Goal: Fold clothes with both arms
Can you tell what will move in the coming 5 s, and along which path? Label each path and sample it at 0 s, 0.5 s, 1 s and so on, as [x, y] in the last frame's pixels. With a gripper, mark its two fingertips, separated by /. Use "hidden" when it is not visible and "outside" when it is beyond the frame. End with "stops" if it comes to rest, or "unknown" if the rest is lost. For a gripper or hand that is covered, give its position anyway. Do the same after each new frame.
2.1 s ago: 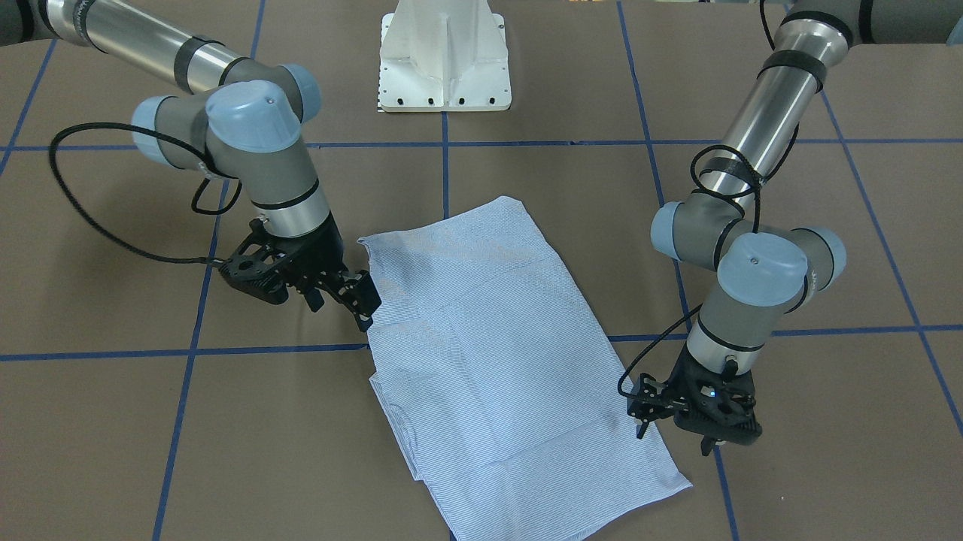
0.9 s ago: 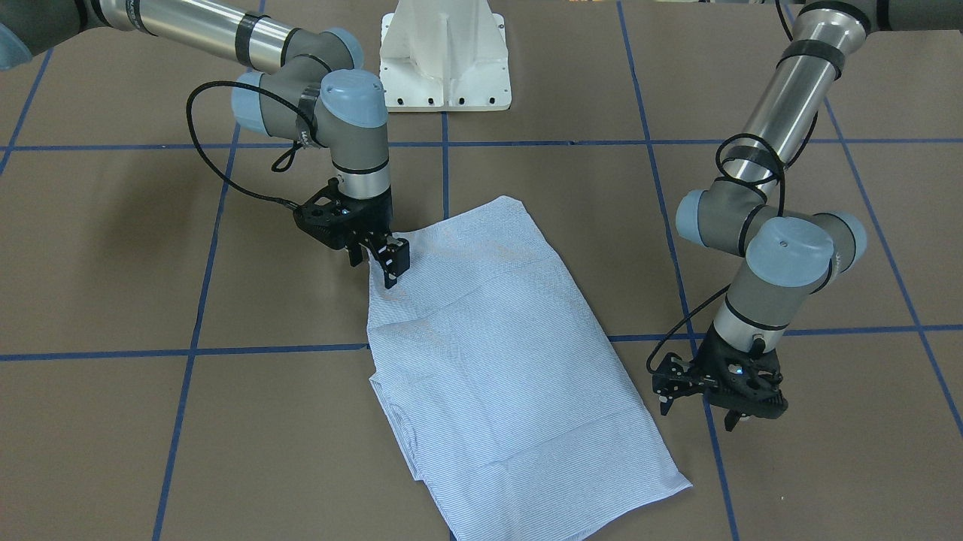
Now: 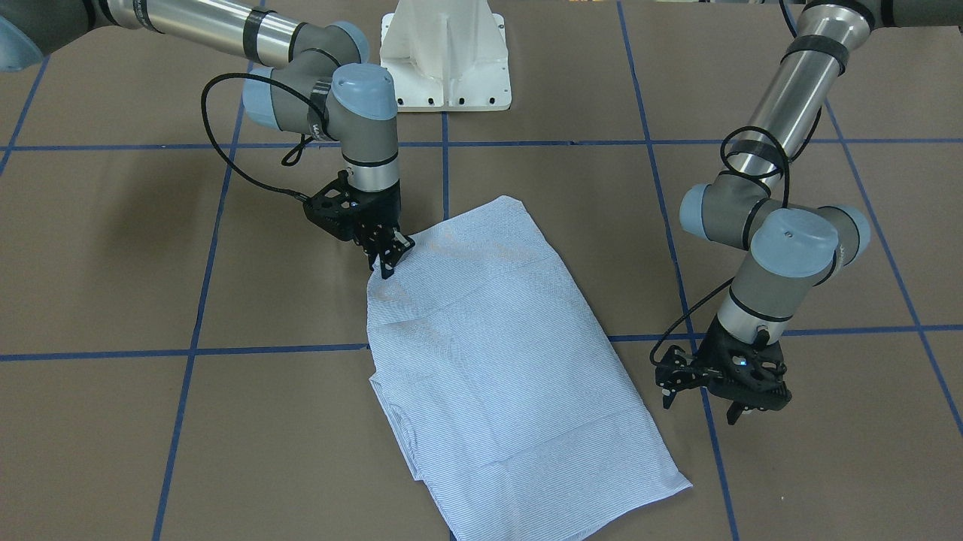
light blue striped shirt: [504, 379] [503, 376] [502, 374] [501, 373] [501, 373] [500, 371] [493, 360] [487, 350] [471, 310] [454, 265] [444, 243]
robot's left gripper: [726, 420]/[667, 405] [712, 405]/[654, 389] [629, 267]/[583, 251] [564, 194]/[527, 186] [531, 191]/[504, 188] [526, 198]/[501, 196] [516, 201]/[510, 201] [506, 183]/[505, 183] [507, 102]/[506, 102] [503, 76]/[502, 76] [509, 173]/[508, 173]
robot's right gripper: [389, 278]/[374, 268] [386, 263]/[384, 262] [388, 248]/[387, 247] [389, 248]/[388, 247] [389, 248]/[388, 247] [389, 247]/[388, 246] [389, 246]/[388, 246] [393, 214]/[391, 214] [381, 109]/[379, 109] [355, 103]/[354, 102] [367, 178]/[365, 177]

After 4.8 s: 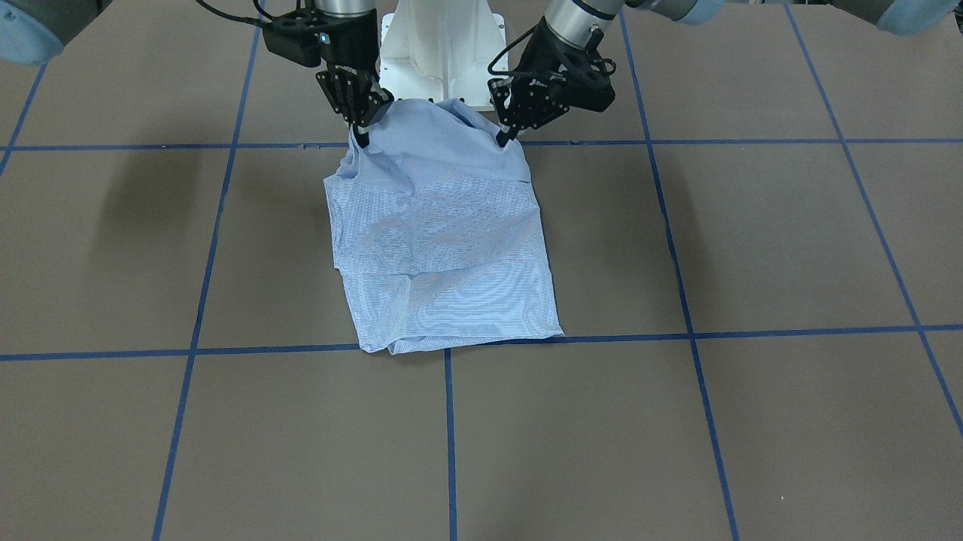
light blue striped shirt: [442, 234] [446, 261] [449, 274] [451, 286] stops
robot's left gripper: [502, 145]/[501, 145] [515, 226]/[514, 225] [516, 286]/[515, 286] [530, 315]/[530, 315] [544, 331]/[538, 330] [616, 332]/[564, 317] [728, 312]/[668, 287] [826, 301]/[762, 274] [921, 268]/[855, 246] outside/[952, 205] outside/[959, 178]
robot's right gripper: [362, 151]/[360, 150] [368, 229]/[367, 228] [372, 278]/[370, 277] [379, 324]/[378, 323] [395, 339]/[362, 322] [367, 343]/[312, 320] [180, 294]/[114, 281] outside outside outside outside

